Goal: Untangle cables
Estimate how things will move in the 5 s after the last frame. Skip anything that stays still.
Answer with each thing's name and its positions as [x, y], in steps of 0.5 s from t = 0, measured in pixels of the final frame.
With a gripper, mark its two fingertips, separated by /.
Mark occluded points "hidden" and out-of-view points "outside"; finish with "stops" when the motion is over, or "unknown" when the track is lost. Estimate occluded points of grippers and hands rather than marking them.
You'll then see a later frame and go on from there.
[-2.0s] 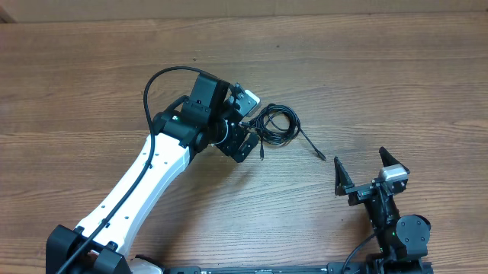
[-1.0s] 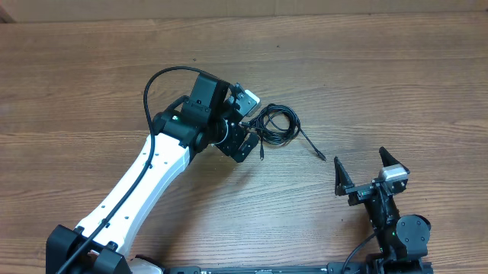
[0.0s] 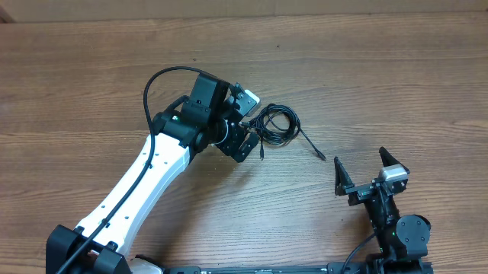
tangled black cable bundle: [277, 128] [277, 128] [277, 128] [277, 128] [277, 128] [277, 128] [276, 128] [275, 129] [274, 130] [271, 135] [268, 137]
robot's left gripper: [227, 118]/[255, 142] [228, 116]/[256, 141] [244, 107]/[270, 131] [251, 95]/[275, 115] [251, 101]/[272, 118] [259, 99]/[278, 115] [254, 100]/[273, 115] [254, 103]/[271, 116] [254, 109]/[266, 118] [259, 116]/[259, 117] [260, 106]/[261, 106]

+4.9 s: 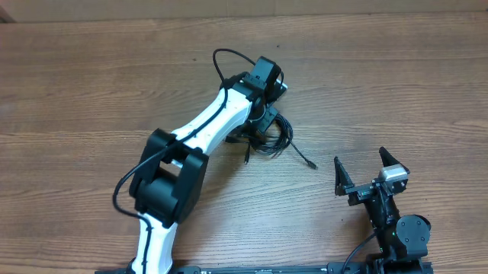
tangled black cable bundle: [268, 139] [267, 133] [265, 127] [268, 128] [278, 136] [286, 144] [294, 153] [299, 158] [303, 160] [307, 156] [310, 147]
robot's left gripper: [258, 114]/[259, 114] [261, 85]/[262, 85] [252, 88]/[252, 89] [261, 106]/[261, 106] [269, 108]/[269, 108] [286, 120]/[286, 120] [297, 129]/[297, 130] [303, 136]/[303, 137] [309, 144]/[309, 144] [313, 141]/[313, 142] [325, 116]/[325, 116]
robot's right gripper: [338, 158]/[378, 149] [338, 158]/[378, 149] [338, 158]/[378, 149] [343, 153]/[384, 143] [354, 175]/[396, 162] [333, 180]/[367, 164] [324, 180]/[348, 157] [326, 176]/[349, 154] [332, 168]/[355, 152] [323, 167]/[343, 151] [321, 170]/[340, 153]

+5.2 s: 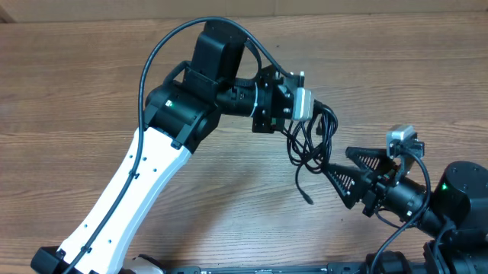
tangled black cable bundle: [311, 142] [298, 106] [313, 116] [313, 117] [318, 118] [335, 115] [340, 116] [333, 126] [324, 138] [328, 146] [311, 151]
robot's left gripper: [321, 109]/[321, 109] [292, 81]/[292, 81] [310, 93]/[310, 93] [309, 93]/[309, 93] [306, 96]/[306, 96] [301, 106]/[301, 106] [300, 109]/[300, 109] [296, 100]/[302, 114] [287, 97]/[301, 141] [279, 102]/[290, 146] [280, 94]/[286, 141]
robot's right gripper: [325, 164]/[346, 150] [336, 147]/[362, 140] [334, 143]/[350, 135] [335, 126]/[335, 126] [350, 122]/[350, 122] [383, 108]/[383, 108] [391, 108]/[391, 108] [358, 114]/[358, 114] [349, 114]/[349, 114] [338, 115]/[338, 115] [325, 117]/[325, 117]

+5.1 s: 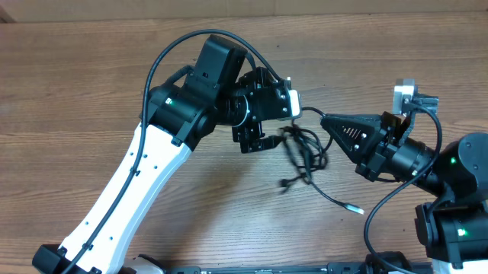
tangled black cable bundle: [308, 152] [317, 154] [316, 150] [315, 141] [335, 150] [352, 158] [352, 158] [352, 158] [347, 161] [335, 161] [309, 143]
robot's left gripper: [280, 94]/[285, 139] [288, 106]/[289, 128] [273, 100]/[278, 116] [269, 99]/[277, 116] [262, 92]/[280, 133] [263, 93]/[283, 131] [251, 90]/[281, 115] [243, 88]/[276, 110] [243, 88]/[276, 110] [243, 88]/[276, 109] [236, 85]/[270, 102]
robot's right gripper: [324, 119]/[324, 119] [323, 121]/[323, 121] [327, 116]/[327, 116] [309, 106]/[309, 106] [344, 116]/[364, 126] [344, 120]/[376, 136] [329, 132]/[355, 142] [320, 147]/[342, 156] [317, 151]/[333, 156] [320, 156]/[320, 156] [296, 137]/[296, 137]

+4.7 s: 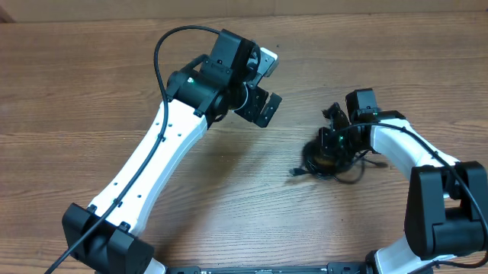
tangled black cable bundle: [329, 160] [295, 132] [282, 116] [283, 116] [279, 117] [275, 119] [276, 120] [279, 119] [277, 110] [260, 96] [261, 94]
robot's left gripper: [241, 87]/[275, 107] [238, 86]/[271, 101] [244, 90]/[275, 95] [247, 98]/[278, 86] [258, 106]/[286, 82] [267, 96]/[280, 81] [270, 98]/[284, 83] [280, 93]/[281, 92] [280, 87]/[280, 87] [263, 80]/[263, 80] [263, 88]/[263, 88]
robot's right gripper: [307, 152]/[307, 152] [291, 124]/[291, 124] [284, 111]/[284, 111] [285, 112]/[284, 112] [282, 113]/[282, 113] [277, 116]/[277, 116] [277, 116]/[277, 116] [277, 116]/[277, 116] [279, 117]/[275, 111] [276, 114]/[276, 107] [274, 103]/[280, 106]

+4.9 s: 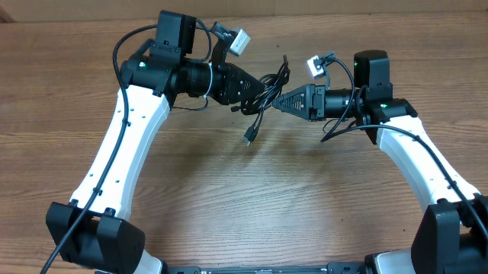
tangled black cable bundle: [263, 96] [252, 88] [252, 88] [252, 89] [252, 90] [252, 91] [248, 90] [244, 88] [247, 86] [254, 84] [257, 87]
robot's left gripper: [264, 88]/[264, 89] [246, 81]/[247, 81] [243, 82]/[243, 82] [244, 82]/[244, 82] [246, 83]/[246, 83] [253, 87]/[253, 87] [254, 87]/[254, 88] [238, 83]/[238, 83] [253, 87]/[253, 88] [258, 85]/[258, 85] [261, 86]/[261, 86]
robot's right gripper: [274, 104]/[279, 106] [275, 101]/[283, 105] [276, 95]/[284, 97] [274, 91]/[282, 89] [263, 95]/[270, 91] [261, 91]/[270, 89] [268, 89]/[282, 96] [275, 88]/[284, 96] [273, 86]/[278, 96] [260, 94]/[264, 99] [270, 98]/[271, 99]

